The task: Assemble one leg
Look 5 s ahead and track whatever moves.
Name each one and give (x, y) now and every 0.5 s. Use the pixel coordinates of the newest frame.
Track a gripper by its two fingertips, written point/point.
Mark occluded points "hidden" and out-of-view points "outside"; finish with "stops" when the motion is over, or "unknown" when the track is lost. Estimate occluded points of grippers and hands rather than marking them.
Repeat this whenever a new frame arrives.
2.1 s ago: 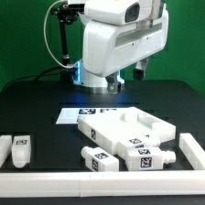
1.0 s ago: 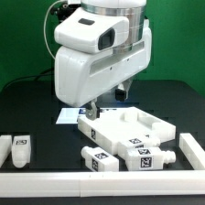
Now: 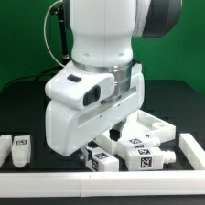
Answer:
white table leg: (100, 159) (100, 159) (100, 159) (100, 160) (92, 156) (75, 140) (64, 122) (56, 121) (49, 123) (43, 126) (39, 127)
gripper: (88, 157)/(112, 139) (88, 165)/(112, 147) (87, 166)/(112, 149) (82, 174)/(110, 157) (91, 169)/(103, 162) (62, 140)/(74, 134) (60, 129)/(72, 124) (41, 120)/(53, 118) (28, 125)/(42, 122) (22, 127)/(49, 121) (49, 114)/(80, 110)

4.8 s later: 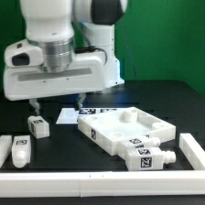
white table leg: (149, 159) (149, 159) (149, 159) (149, 159) (149, 159) (149, 159) (149, 159) (149, 158) (146, 157) (142, 156) (134, 134)
white table leg: (138, 147) (138, 147) (138, 147) (138, 147) (138, 147) (138, 147) (138, 147) (138, 147) (138, 146) (137, 143) (137, 142)
white square tabletop: (126, 130) (126, 130) (126, 130) (126, 130) (126, 130) (126, 130) (126, 130) (126, 130) (125, 129) (122, 127) (122, 126)
gripper: (36, 117)/(65, 113) (51, 114)/(81, 110) (91, 119)/(122, 112) (94, 120)/(124, 113) (142, 133)/(167, 125) (139, 138)/(164, 129) (141, 156)/(163, 145) (141, 158)/(163, 147) (138, 163)/(160, 152) (144, 160)/(154, 155) (142, 145)/(152, 140)

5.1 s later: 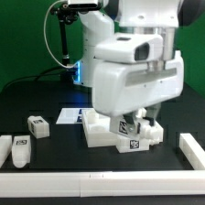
white table leg: (133, 128) (104, 115) (95, 110) (64, 95) (61, 97) (59, 102) (56, 111) (56, 115) stops
gripper: (139, 137)/(149, 132) (103, 118)/(115, 116) (91, 113)/(103, 110) (61, 100)/(74, 98) (59, 100)/(72, 98) (55, 103)/(67, 101) (52, 113)/(63, 110) (51, 119)/(62, 117) (53, 115)/(77, 110) (62, 109)/(87, 103) (74, 116)/(97, 109)

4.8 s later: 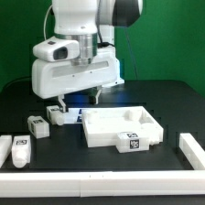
gripper: (65, 110)/(89, 104) (80, 121)/(102, 113) (91, 122)/(111, 114) (108, 130)/(124, 120) (112, 139)/(127, 128) (112, 140)/(126, 129) (120, 146)/(134, 135) (123, 148)/(137, 137) (128, 150)/(142, 139) (125, 145)/(141, 132) (120, 147)/(138, 133)

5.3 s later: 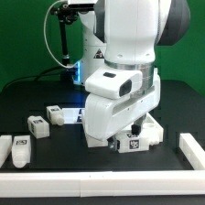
white table leg: (137, 142) (137, 148) (137, 149) (137, 149) (137, 149) (138, 149) (139, 151) (139, 152) (139, 152) (146, 153) (153, 140)
gripper: (116, 148)/(135, 134) (115, 152)/(134, 138) (117, 155)/(137, 141) (114, 151)/(133, 138) (115, 151)/(134, 138) (119, 150)/(138, 137) (121, 152)/(139, 139) (119, 153)/(138, 141) (120, 154)/(139, 141) (123, 159)/(139, 147) (126, 156)/(135, 150)

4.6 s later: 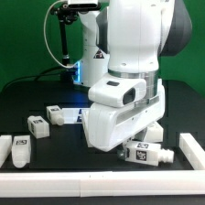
white table leg: (147, 153) (155, 136) (162, 119) (169, 114) (178, 111) (179, 116) (180, 121) stops
gripper: (125, 157)/(137, 148) (127, 155)/(136, 149) (144, 117)/(152, 113) (147, 115)/(156, 111) (164, 112)/(174, 110) (164, 116)/(174, 114) (165, 119)/(175, 117) (159, 109)/(178, 105) (129, 93)/(152, 88) (123, 93)/(147, 88) (87, 101)/(115, 98)

